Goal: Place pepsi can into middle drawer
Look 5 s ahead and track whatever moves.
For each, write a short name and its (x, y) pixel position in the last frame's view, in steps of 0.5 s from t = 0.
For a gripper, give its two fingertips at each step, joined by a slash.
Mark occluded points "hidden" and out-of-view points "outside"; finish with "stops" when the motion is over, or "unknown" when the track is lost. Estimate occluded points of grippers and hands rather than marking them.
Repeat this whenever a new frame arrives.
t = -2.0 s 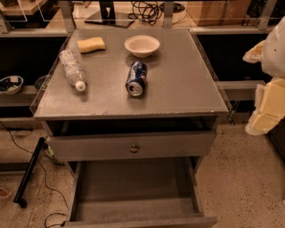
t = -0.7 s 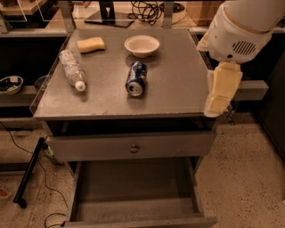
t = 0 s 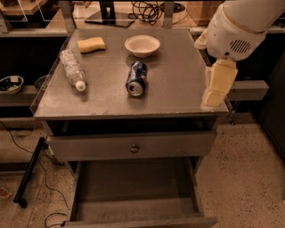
robot gripper with yellow fingers: (207, 109)/(195, 45) (187, 96)/(175, 41) (171, 88)/(159, 40) (160, 84)/(148, 39) (154, 82)/(142, 40) (148, 80)/(137, 41) (144, 81)/(134, 44) (141, 85)/(133, 49) (138, 89)/(131, 54) (136, 90)/(130, 58) (135, 91)/(129, 61)

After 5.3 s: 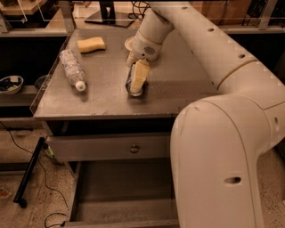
blue Pepsi can: (137, 79) (136, 79) (137, 79) (138, 78) (143, 73) (153, 68) (160, 69) (163, 86) (163, 93) (164, 98) (170, 109)
robot gripper with yellow fingers: (134, 91)/(128, 63) (133, 90)/(128, 64) (133, 89)/(128, 64) (134, 88)/(128, 63) (139, 84)/(133, 59) (148, 81)/(142, 51) (155, 84)/(149, 50) (158, 104)/(150, 63) (158, 111)/(151, 69) (159, 116)/(153, 74) (165, 128)/(159, 84)

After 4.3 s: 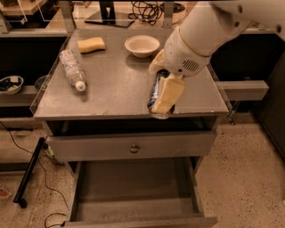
blue Pepsi can: (162, 94) (168, 105) (174, 116) (177, 125) (176, 128) (176, 139) (177, 152) (171, 162) (166, 168) (164, 170) hidden
robot gripper with yellow fingers: (157, 112)/(151, 70) (163, 124)/(157, 80) (169, 136)/(163, 90) (173, 145)/(167, 98) (171, 147)/(166, 102) (172, 158)/(167, 112) (173, 171)/(167, 124) (168, 180)/(162, 135) (163, 186)/(157, 143) (161, 187)/(156, 145) (152, 168)/(151, 163)

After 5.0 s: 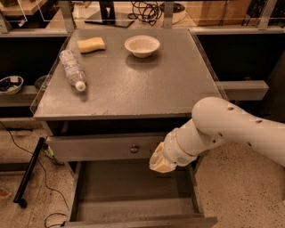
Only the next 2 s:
robot gripper with yellow fingers: (152, 168)/(151, 163) (152, 168)/(151, 163) (154, 174)/(152, 156) (156, 184)/(154, 146) (159, 194)/(156, 135)

